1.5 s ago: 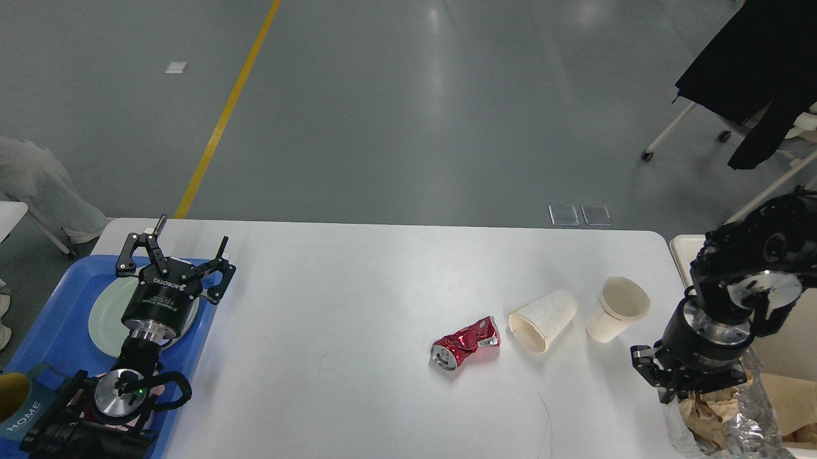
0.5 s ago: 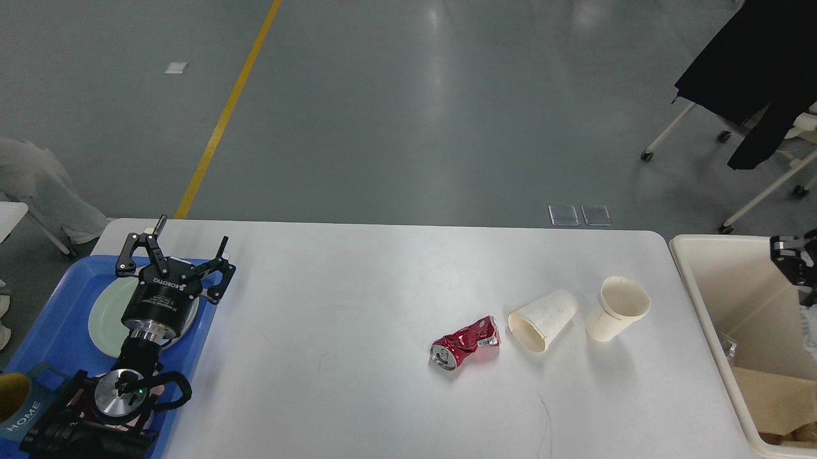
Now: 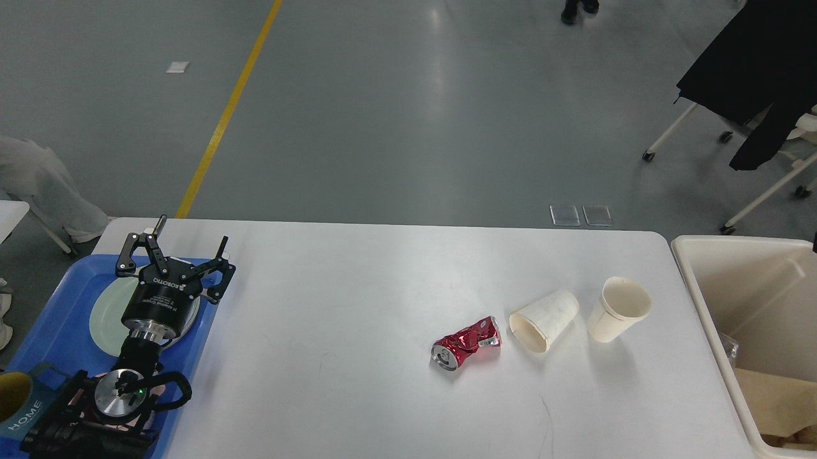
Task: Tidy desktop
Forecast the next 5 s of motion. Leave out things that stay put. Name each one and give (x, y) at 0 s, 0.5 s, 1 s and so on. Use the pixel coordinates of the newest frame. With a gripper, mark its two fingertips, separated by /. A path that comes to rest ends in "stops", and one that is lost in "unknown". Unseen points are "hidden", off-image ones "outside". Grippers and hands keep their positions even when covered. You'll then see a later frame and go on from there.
crumpled foil with brown paper: hidden hidden hidden (802, 350) (781, 393) (769, 401) stops
robot's right gripper: outside outside (784, 355)/(784, 355) (755, 371)/(809, 384) (753, 362)/(816, 380) (798, 313)/outside (746, 262)/outside (620, 247)/(691, 245) (636, 289)/(705, 269) (609, 273)/(669, 261) (575, 298)/(626, 289)

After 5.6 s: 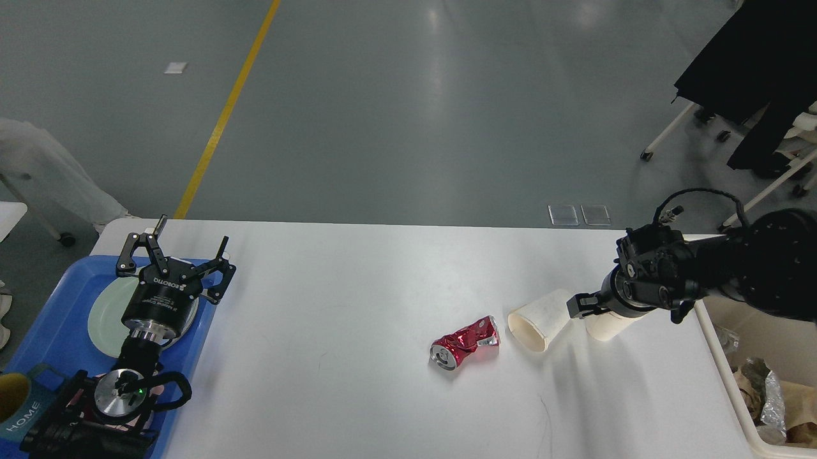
white paper cup: (618, 310) (620, 311) (631, 316) (663, 309) (711, 300) (786, 317) (791, 361) (792, 399) (790, 406) stops
robot's right gripper: (587, 314)/(624, 307) (610, 321)/(610, 321) (610, 319)/(610, 319) (636, 308)/(636, 308) (681, 302)/(681, 302) (760, 312)/(760, 312) (812, 368)/(812, 368) (772, 401)/(772, 401) (756, 376)/outside (782, 350)/outside (789, 352)/outside

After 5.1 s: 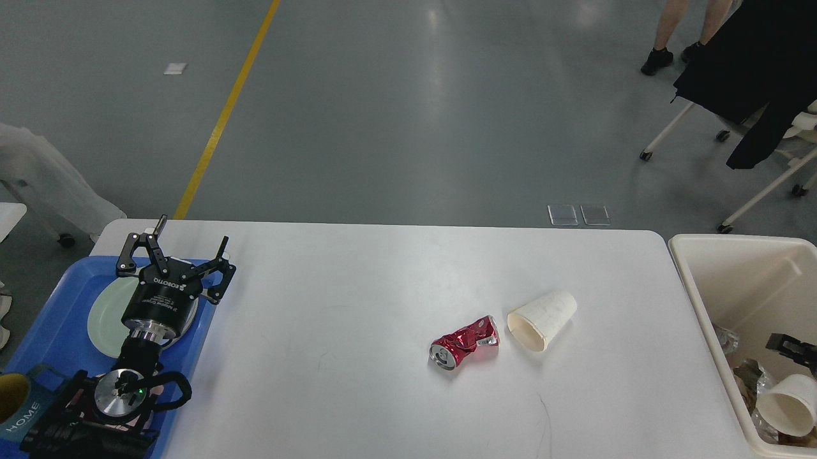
robot's right gripper: (787, 351)/outside (756, 315)/outside (662, 287)/(735, 272) (572, 286)/(644, 276) (535, 276)/(599, 284) (515, 258)/(561, 293) (521, 275)/(558, 312) (537, 283)/(573, 318) (527, 292)/(561, 326) (515, 299)/(546, 328) (530, 319)/(530, 319)

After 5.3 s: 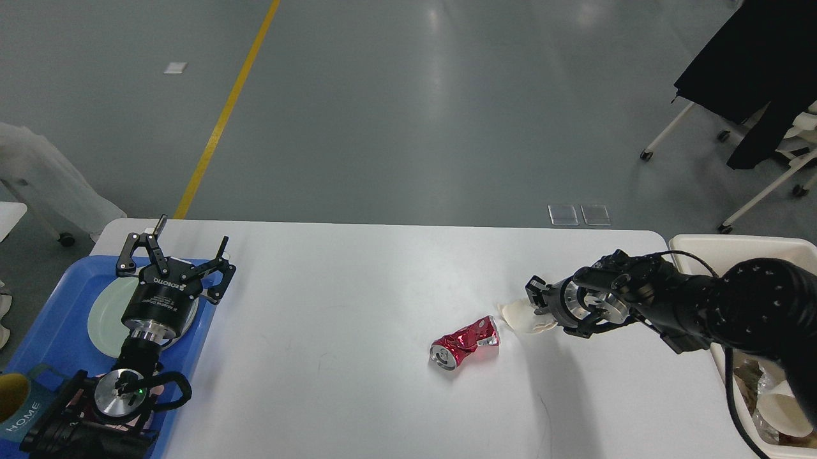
white paper cup: (535, 314) (570, 307) (622, 299) (684, 291) (777, 315) (797, 361) (797, 372) (762, 395) hidden hidden hidden
robot's right gripper: (539, 313)/(539, 313) (579, 300)/(579, 300) (633, 288)/(633, 288) (686, 279)/(686, 279) outside (814, 369)/(814, 369) (782, 378)/outside (781, 371)/outside (777, 338)/outside (758, 302)/outside (675, 287)/(750, 280)

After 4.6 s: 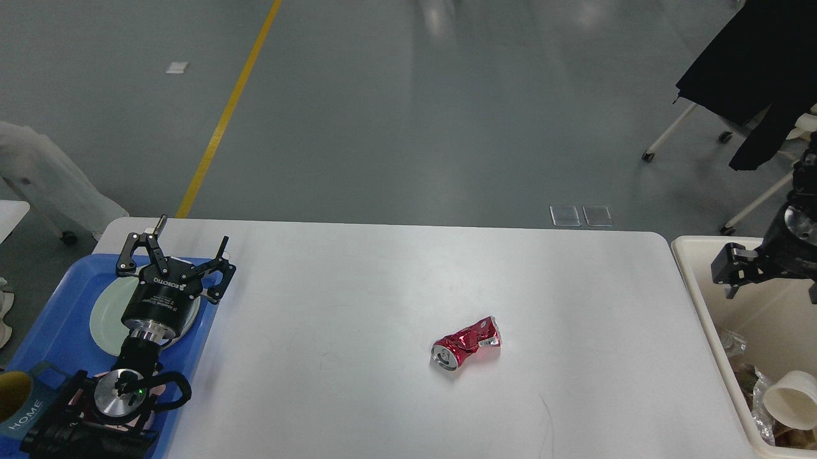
crushed red can: (465, 343) (465, 343) (465, 343) (465, 343) (465, 343) (464, 343) (458, 343) (459, 340) (510, 334) (617, 329) (675, 319)
robot's right gripper: (737, 296)/(815, 300) (640, 297)/(713, 287) (564, 281)/(630, 274) (457, 299)/(506, 330) (453, 310)/(491, 347) (449, 322)/(479, 357) (458, 336)/(463, 343) (458, 336)/(458, 336) (502, 326)/(502, 326) (625, 312)/(625, 312) (678, 306)/(678, 306)

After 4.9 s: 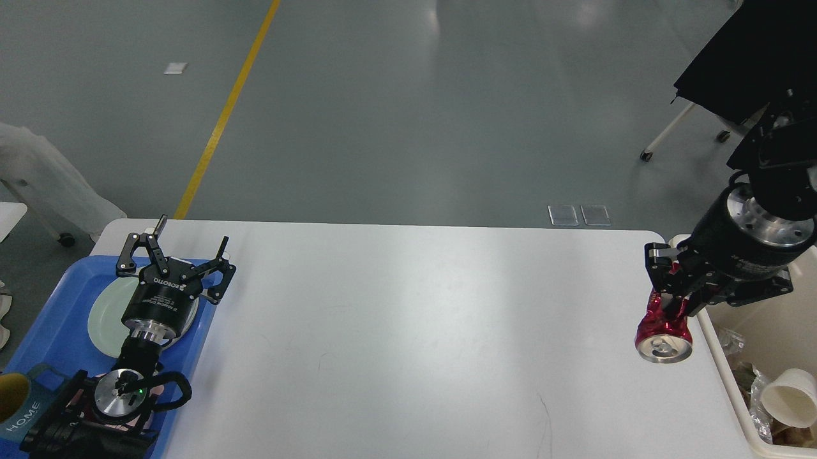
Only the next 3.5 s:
crushed red can: (665, 321) (717, 311) (786, 350) (796, 372) (794, 381) hidden hidden hidden
robot's right gripper: (672, 308)/(672, 308) (722, 297)/(722, 297) (805, 342)/(805, 342) (810, 386)/(810, 386) (781, 373)/outside outside (757, 190)/(724, 234) (699, 194)/(650, 225)

